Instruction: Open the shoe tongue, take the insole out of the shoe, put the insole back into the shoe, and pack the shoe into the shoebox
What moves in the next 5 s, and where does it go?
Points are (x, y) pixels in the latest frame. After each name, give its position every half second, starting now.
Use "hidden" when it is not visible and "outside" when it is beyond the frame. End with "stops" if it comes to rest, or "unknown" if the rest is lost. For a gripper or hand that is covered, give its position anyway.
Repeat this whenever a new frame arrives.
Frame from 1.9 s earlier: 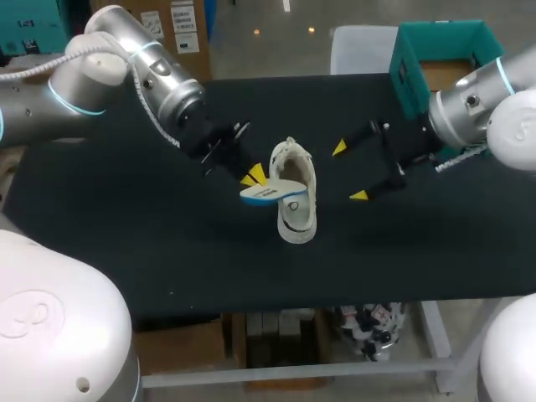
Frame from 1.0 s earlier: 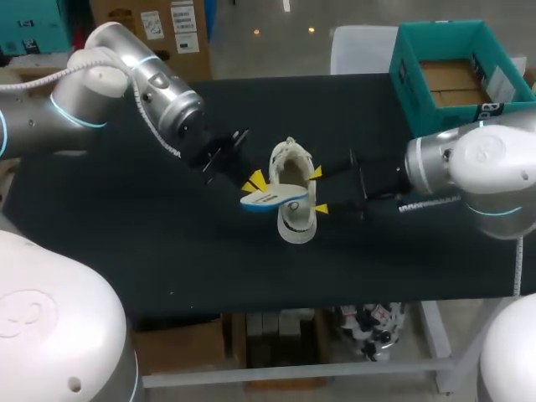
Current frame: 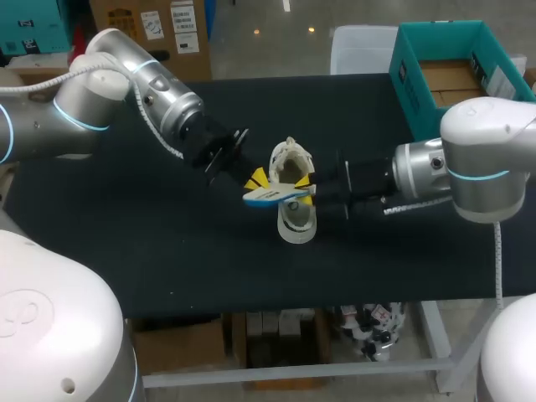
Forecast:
white and blue insole: (276, 194) (277, 195) (278, 196) (279, 199) (279, 199) (281, 195) (285, 193) stops
robot's left gripper: (262, 183) (263, 182) (265, 184) (271, 187) (272, 188) (278, 183) (280, 182) (280, 184) stops

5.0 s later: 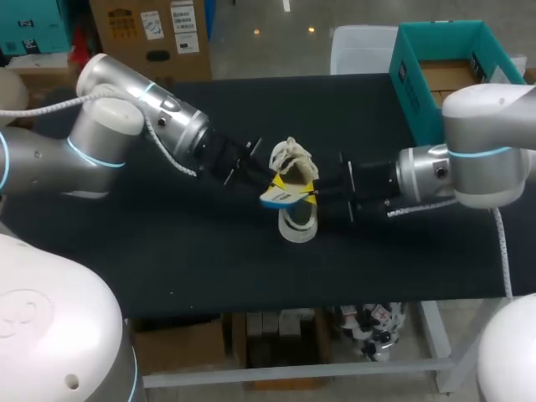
white and blue insole: (286, 197) (289, 195) (292, 195) (291, 195) (291, 194) (291, 193) stops

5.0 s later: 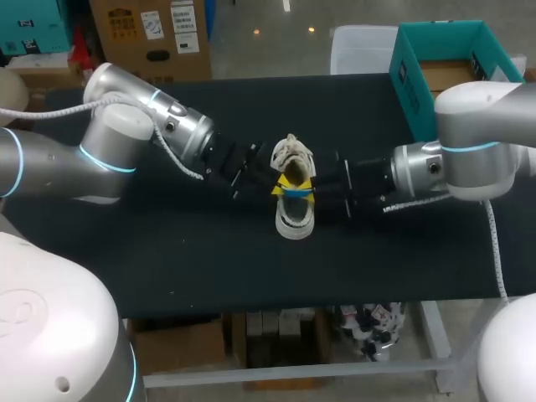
robot's left gripper: (286, 186) (288, 186) (287, 187) (287, 188) (286, 188) (289, 188) (288, 188) (287, 190) (279, 186) (258, 174) (209, 150)
robot's right gripper: (304, 194) (308, 196) (306, 198) (306, 197) (304, 196) (305, 197) (304, 199) (304, 198) (305, 203) (300, 209) (302, 214)

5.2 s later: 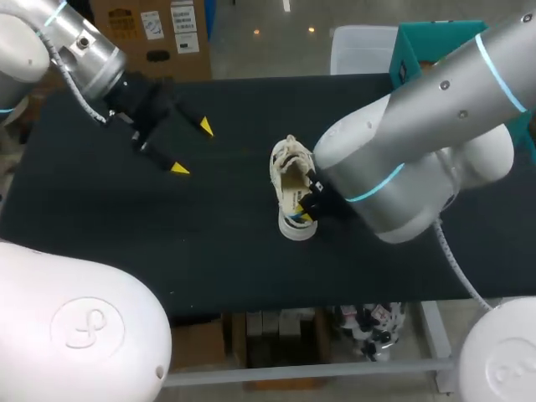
robot's left gripper: (195, 148) (188, 149) (190, 151) (178, 146) (169, 151) (170, 151) (167, 147) (153, 151) (145, 145) (146, 146) (147, 142)
robot's right gripper: (304, 212) (307, 211) (308, 208) (304, 209) (302, 212) (299, 198) (313, 184) (315, 176) (310, 172) (317, 171) (322, 156)

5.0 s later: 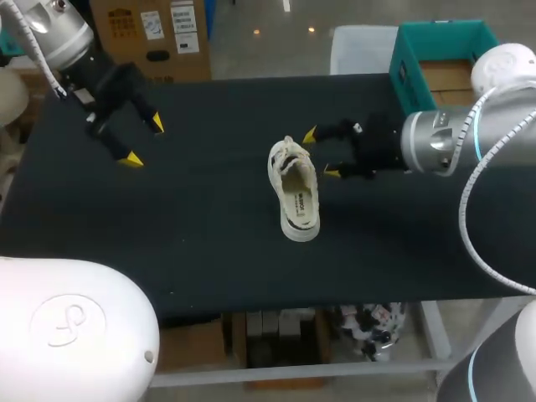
robot's right gripper: (322, 156) (331, 153) (333, 136) (331, 132) (343, 123) (345, 126) (345, 137) (344, 152) (336, 167) (328, 174) (334, 154)

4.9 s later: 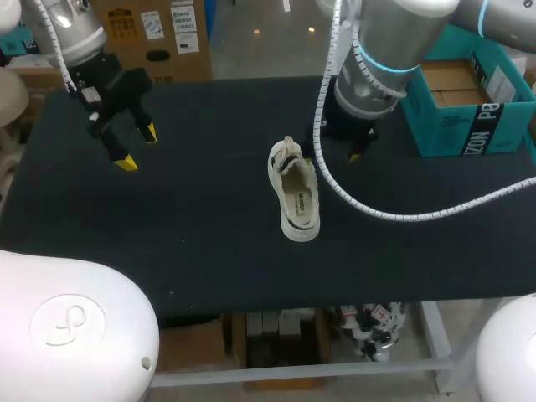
robot's right gripper: (332, 156) (329, 165) (337, 154) (331, 146) (331, 138) (332, 128) (335, 121) (342, 117) (344, 116) (351, 119) (347, 127)

